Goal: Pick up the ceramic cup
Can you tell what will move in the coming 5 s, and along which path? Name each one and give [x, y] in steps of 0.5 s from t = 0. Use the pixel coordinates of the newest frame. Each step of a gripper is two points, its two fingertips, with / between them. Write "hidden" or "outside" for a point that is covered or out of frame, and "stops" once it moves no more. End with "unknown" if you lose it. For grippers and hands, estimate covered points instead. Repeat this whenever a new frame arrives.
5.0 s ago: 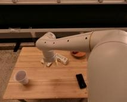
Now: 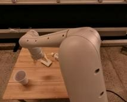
robot's right gripper: [36, 65]/[48, 61] [32, 66]/[44, 62] [31, 67]/[42, 62] [31, 68]/[42, 62] [31, 68]/[42, 62] [30, 68]/[42, 62] [30, 68]/[42, 63] [30, 69]/[42, 63] [30, 69]/[42, 63] [29, 69]/[41, 62] [19, 73]/[30, 64]

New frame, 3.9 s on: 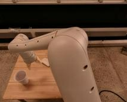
white ceramic cup: [22, 77] [22, 77] [22, 77] [22, 77] [22, 77] [23, 77] [23, 76] [25, 75] [26, 74] [26, 73] [26, 73]
robot's right gripper: [30, 69]/[42, 63] [30, 69]/[41, 63] [20, 72]/[32, 64] [19, 73]/[30, 64] [21, 76]/[31, 67] [24, 73]/[29, 69] [26, 72]/[27, 71] [26, 70]/[27, 69] [26, 70]/[28, 69] [26, 70]/[29, 68] [24, 72]/[31, 65]

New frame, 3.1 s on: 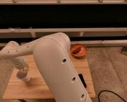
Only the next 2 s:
white ceramic cup: [23, 76] [25, 75] [26, 74] [26, 73] [26, 73]
robot's right gripper: [26, 71]/[27, 71] [26, 70]/[27, 69] [26, 71]/[28, 68] [25, 71]/[29, 67] [24, 72]/[31, 65]

